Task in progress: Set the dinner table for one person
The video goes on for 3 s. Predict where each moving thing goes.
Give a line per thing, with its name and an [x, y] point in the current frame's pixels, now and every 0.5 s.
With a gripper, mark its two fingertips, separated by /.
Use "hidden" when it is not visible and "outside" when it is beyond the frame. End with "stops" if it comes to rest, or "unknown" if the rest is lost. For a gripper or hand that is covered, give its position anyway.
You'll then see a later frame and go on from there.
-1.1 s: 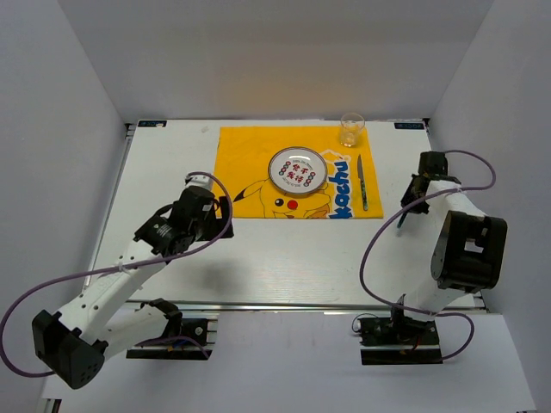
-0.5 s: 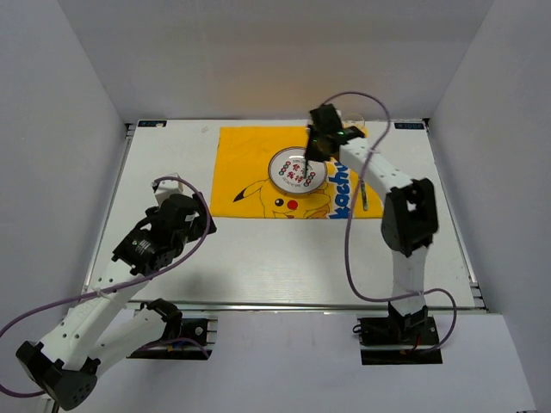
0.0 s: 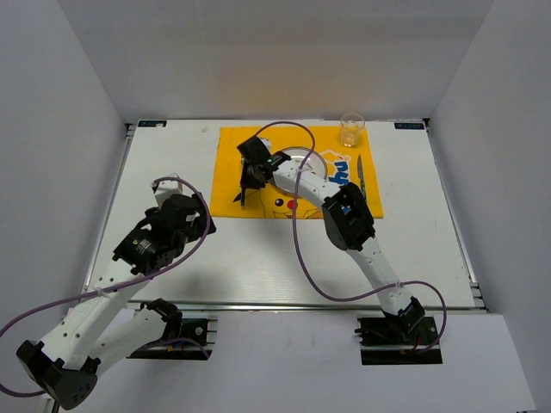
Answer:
fork with green handle: [244, 179] [236, 176] [233, 177] stops
robot's left gripper: [179, 228]/[208, 218] [180, 227]/[210, 218] [180, 226]/[210, 217] [180, 226]/[210, 217] [176, 225]/[205, 216] [163, 221]/[194, 209] [147, 221]/[181, 209]
robot's right gripper: [244, 185]/[245, 185] [235, 183]/[236, 184] [231, 186]/[232, 186] [228, 185]/[235, 186] [218, 171]/[240, 177] [318, 167]/[348, 169] [395, 211]/[431, 215]

